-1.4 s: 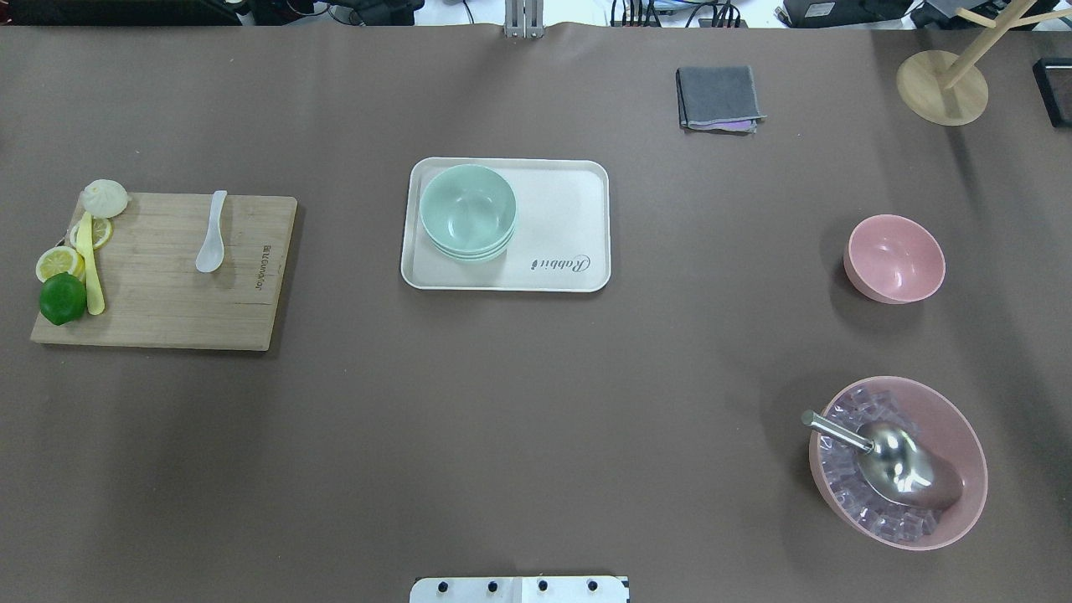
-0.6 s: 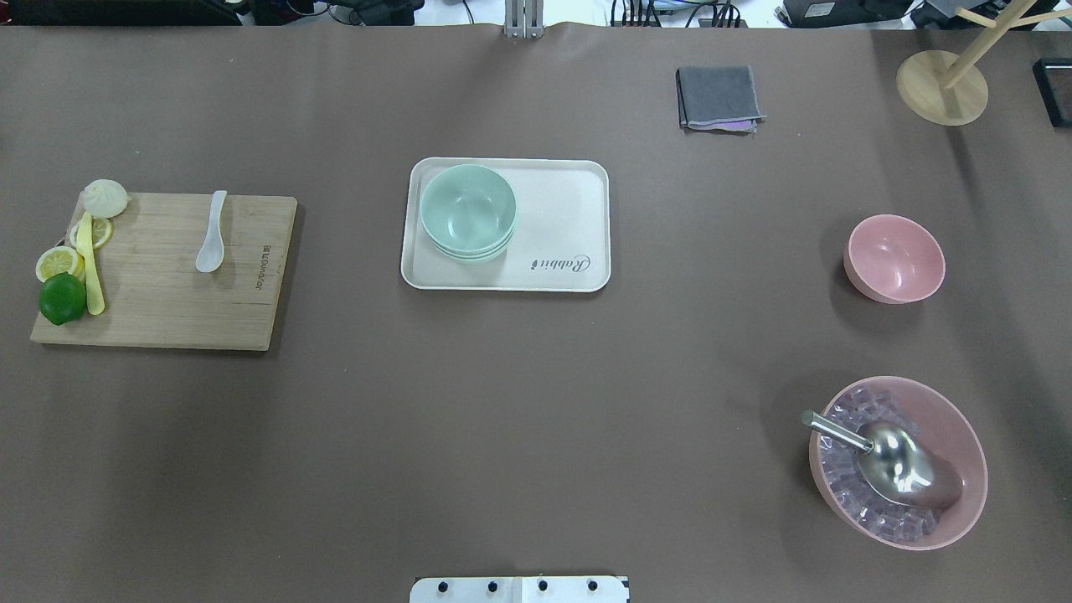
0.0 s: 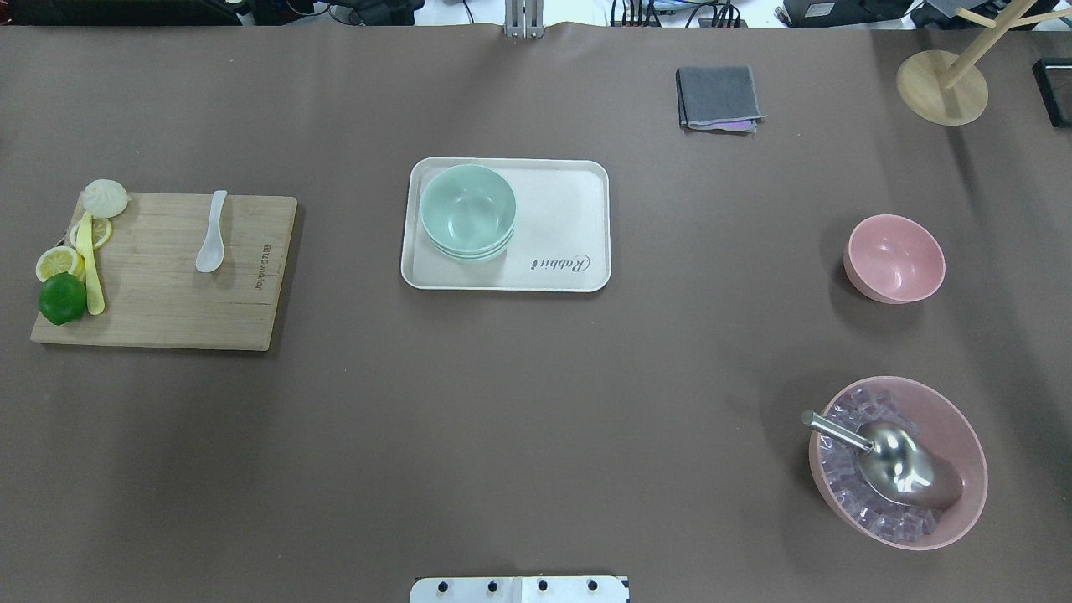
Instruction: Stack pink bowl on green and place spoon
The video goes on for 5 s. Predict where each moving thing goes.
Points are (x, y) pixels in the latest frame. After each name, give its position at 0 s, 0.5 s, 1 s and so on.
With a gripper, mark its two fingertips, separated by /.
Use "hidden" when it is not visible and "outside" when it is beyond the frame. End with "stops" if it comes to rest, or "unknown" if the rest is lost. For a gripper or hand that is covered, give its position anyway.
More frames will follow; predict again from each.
small pink bowl: (894, 260) (894, 260) (894, 260) (894, 260) (894, 260) (894, 260) (894, 260) (880, 250) (810, 229) (666, 207) (523, 184)
robot's left gripper: outside outside outside outside outside outside outside outside outside (81, 192)/(144, 187) (126, 189)/(186, 187)
robot's right gripper: outside outside outside outside (1012, 238)/(1065, 223) (936, 232)/(985, 217) (904, 247)/(950, 237) (899, 245)/(916, 242) (862, 218)/(865, 219) (679, 176)/(681, 177) (529, 185)/(532, 186)

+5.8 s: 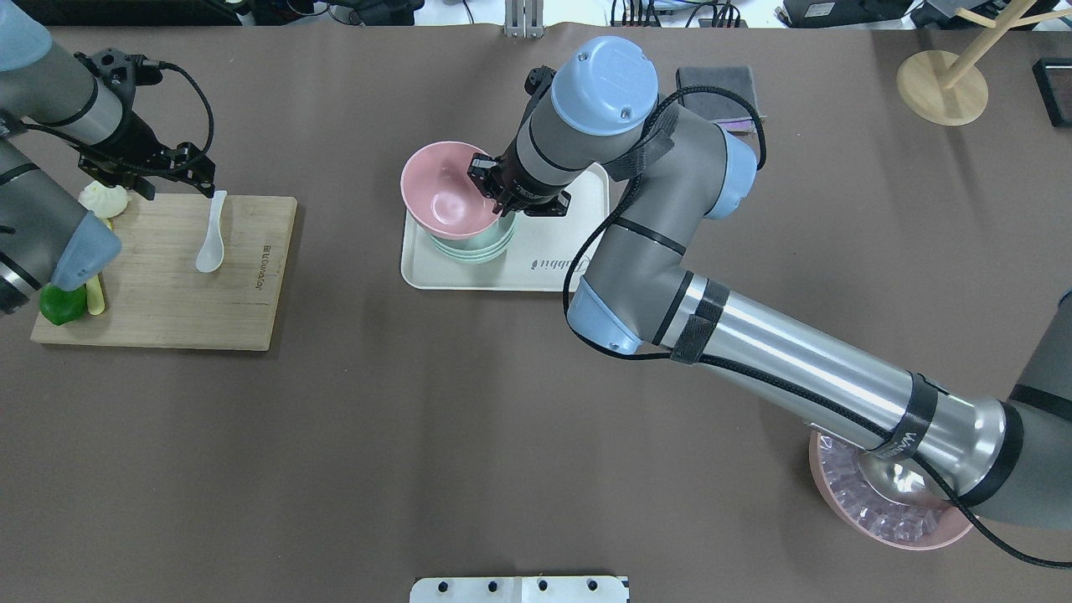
small pink bowl: (451, 189) (451, 191) (460, 200) (467, 208) stops
white soup spoon: (213, 236) (213, 236) (211, 237) (246, 231) (327, 217) (407, 203) (447, 198) (459, 196) stops
robot's left gripper: (153, 195)/(208, 194) (173, 214)/(222, 215) (202, 221)/(216, 221) (217, 214)/(227, 214) (311, 166)/(321, 164) (415, 171)/(426, 168) (437, 183)/(448, 181) (361, 184)/(417, 170) (119, 171)/(176, 171) outside outside
robot's right gripper: (497, 209)/(500, 210) (498, 210)/(500, 211) (500, 190)/(539, 208) (546, 157)/(605, 189) (698, 137)/(754, 164) (848, 163)/(903, 176) (897, 179)/(952, 186) (924, 175)/(979, 182) (1003, 196)/(1058, 195) (1041, 217)/outside (1038, 216)/outside

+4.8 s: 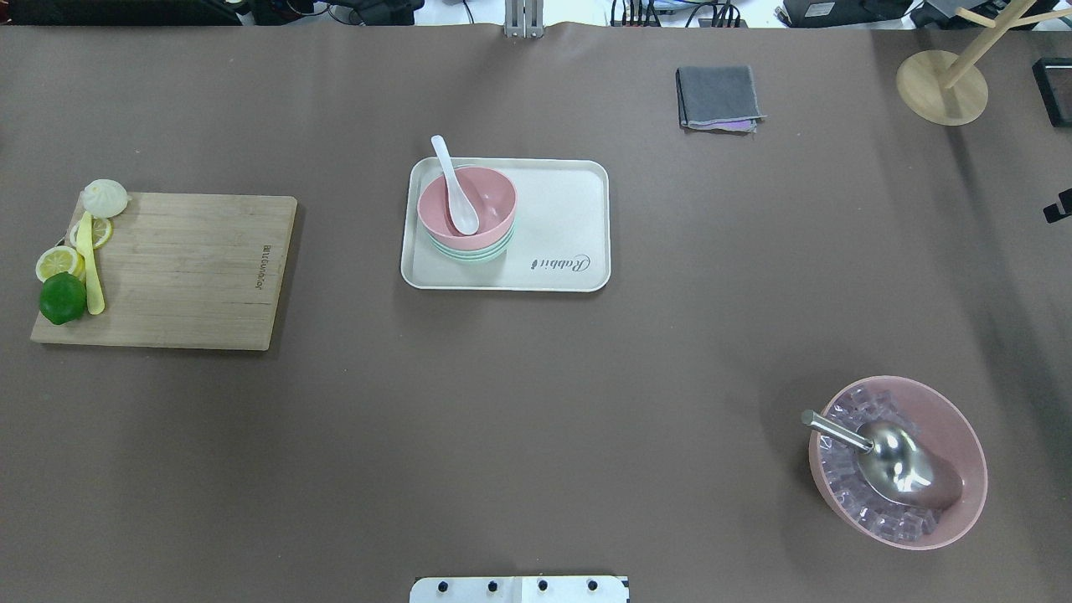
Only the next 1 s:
robot's right gripper: (1042, 220)/outside (1033, 199)/outside (1051, 197)/outside

